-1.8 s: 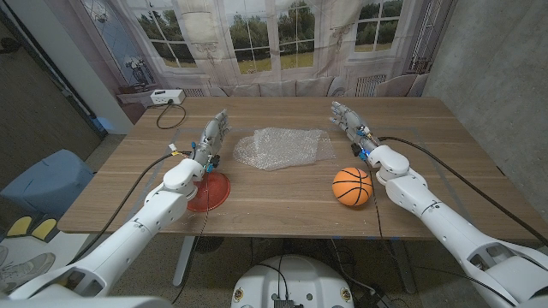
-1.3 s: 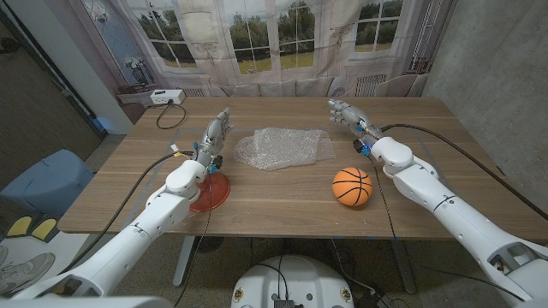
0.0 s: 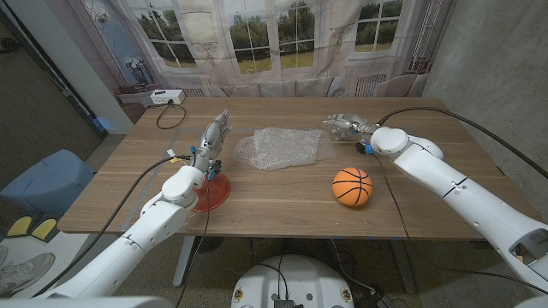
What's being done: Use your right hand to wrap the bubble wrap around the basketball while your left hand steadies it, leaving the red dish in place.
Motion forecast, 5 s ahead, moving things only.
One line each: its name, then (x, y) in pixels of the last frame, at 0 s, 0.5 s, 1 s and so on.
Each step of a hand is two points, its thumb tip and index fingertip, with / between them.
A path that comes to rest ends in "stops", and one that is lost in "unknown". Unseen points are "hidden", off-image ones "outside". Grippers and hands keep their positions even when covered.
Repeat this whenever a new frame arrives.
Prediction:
clear bubble wrap sheet: (284, 148) (284, 148) (284, 148) (288, 145) (297, 137) (306, 130) (316, 121) (326, 113) (337, 115) (348, 132) (360, 150)
left robot hand: (222, 120)/(227, 110) (219, 121)/(224, 111) (217, 122)/(221, 112) (216, 122)/(220, 113) (218, 122)/(223, 112) (220, 122)/(226, 112) (222, 121)/(227, 111) (224, 119)/(229, 110) (228, 116)/(233, 107) (234, 112)/(240, 104) (240, 108)/(247, 100)
right robot hand: (331, 130)/(324, 121) (325, 130)/(319, 121) (320, 129)/(314, 120) (318, 123)/(314, 114) (322, 108)/(319, 98) (327, 93)/(324, 83) (336, 78)/(333, 68) (346, 64)/(343, 53) (357, 63)/(355, 52) (370, 84)/(368, 73) (384, 104)/(381, 93)

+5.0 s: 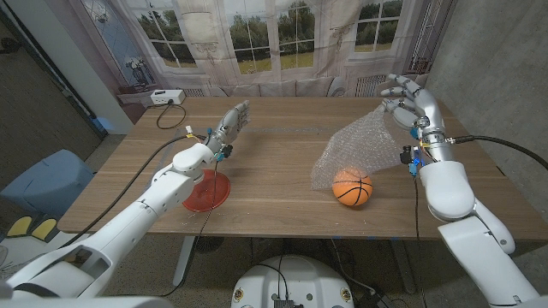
clear bubble wrap sheet: (360, 150) (380, 152) (394, 155) (400, 159) (400, 170) (401, 180) (400, 183) (398, 186) stops
left robot hand: (240, 108)/(247, 100) (247, 109)/(255, 101) (252, 110)/(260, 102) (254, 111)/(262, 103) (257, 108)/(265, 101) (260, 105)/(269, 98) (261, 105)/(270, 97) (262, 105)/(271, 97) (263, 106)/(272, 98) stops
right robot hand: (384, 104)/(381, 93) (407, 110)/(403, 99) (426, 117)/(422, 105) (438, 126)/(434, 114) (445, 145)/(441, 132) (450, 166)/(447, 154) (455, 171)/(461, 162) (460, 173)/(477, 167) (454, 170)/(476, 162) (424, 164)/(444, 147) (387, 165)/(402, 142)

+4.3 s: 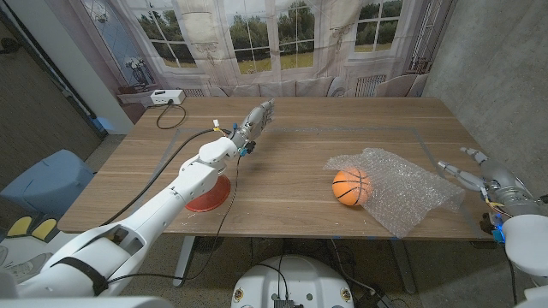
clear bubble wrap sheet: (397, 187) (397, 187) (397, 187) (397, 187) (397, 187) (396, 188) (393, 192) (393, 194) (393, 195) (393, 197) (384, 188)
small orange basketball: (352, 187) (352, 187) (352, 187) (352, 187) (352, 187) (351, 187) (349, 187) (349, 188) (348, 189) (348, 190) (343, 180)
right robot hand: (439, 163)/(462, 149) (402, 165)/(419, 144) (365, 166)/(376, 140) (344, 175)/(355, 145) (341, 182)/(351, 153) (333, 190)/(347, 161) (330, 197)/(341, 167) (331, 197)/(339, 167) (332, 197)/(338, 168) (333, 198)/(337, 169) (328, 186)/(330, 158)

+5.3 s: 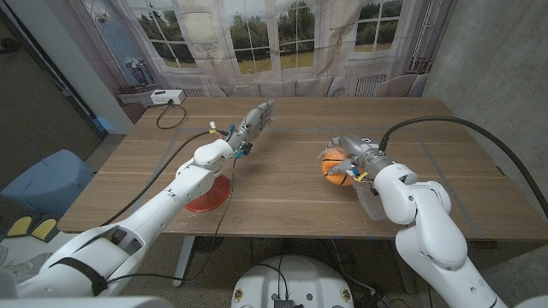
clear bubble wrap sheet: (375, 178) (353, 166) (338, 154) (323, 141) (308, 129) (310, 133) (311, 138) (319, 144) (332, 152) (333, 155) (332, 159)
small orange basketball: (341, 167) (325, 156) (314, 142) (302, 128) (290, 114) (299, 112) (307, 110) (318, 113) (329, 119) (330, 124) (327, 130)
left robot hand: (263, 108)/(273, 100) (267, 100)/(280, 92) (277, 102)/(291, 99) (287, 104)/(301, 106) (297, 105)/(312, 113) (295, 101)/(310, 114) (292, 97)/(307, 114) (294, 103)/(307, 119) (299, 116)/(308, 126) (294, 124)/(299, 131) (286, 127)/(290, 132)
right robot hand: (327, 172)/(328, 145) (311, 163)/(309, 136) (301, 150)/(297, 122) (291, 137)/(285, 108) (281, 123)/(273, 94) (290, 120)/(283, 92) (299, 118)/(293, 89) (309, 120)/(305, 94) (321, 126)/(317, 103) (321, 129)/(318, 106) (318, 134)/(314, 112)

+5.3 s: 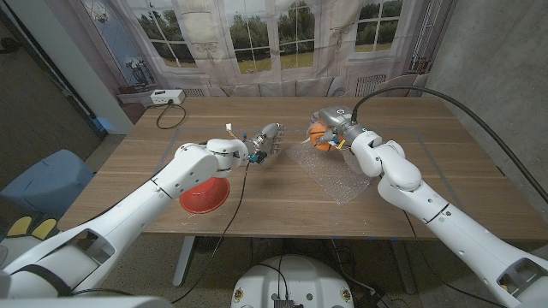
clear bubble wrap sheet: (330, 163) (332, 163) (331, 163) (327, 163) (326, 162) (327, 158) (325, 159) (321, 165) stops
small orange basketball: (324, 136) (322, 142) (320, 143) (315, 143) (313, 144) (313, 144) (310, 147) (308, 151) stops
left robot hand: (282, 126)/(285, 130) (283, 127)/(286, 132) (283, 126)/(287, 133) (283, 124)/(286, 132) (283, 124)/(287, 132) (283, 122)/(287, 132) (284, 121)/(287, 131) (285, 121)/(287, 131) (283, 120)/(286, 127) (277, 117)/(282, 119) (271, 114)/(277, 110)
right robot hand: (316, 141)/(311, 119) (315, 150)/(308, 128) (313, 152)/(305, 131) (302, 146)/(303, 128) (300, 143)/(300, 124) (302, 146)/(297, 121) (298, 152)/(295, 128) (292, 160)/(293, 133) (290, 163)/(289, 133) (287, 153)/(290, 128) (284, 142)/(291, 122)

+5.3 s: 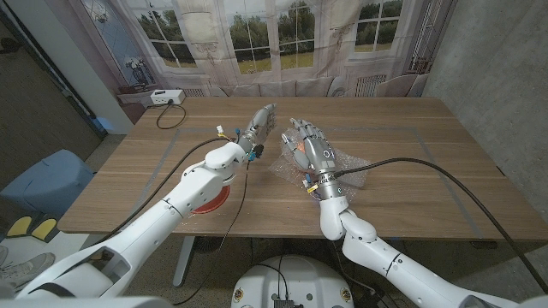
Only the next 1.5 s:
left robot hand: (268, 112)/(275, 104) (261, 103)/(267, 93) (254, 98)/(259, 87) (250, 99)/(255, 89)
right robot hand: (283, 135)/(291, 119) (291, 121)/(294, 110) (299, 114)/(298, 103) (304, 118)/(300, 99)

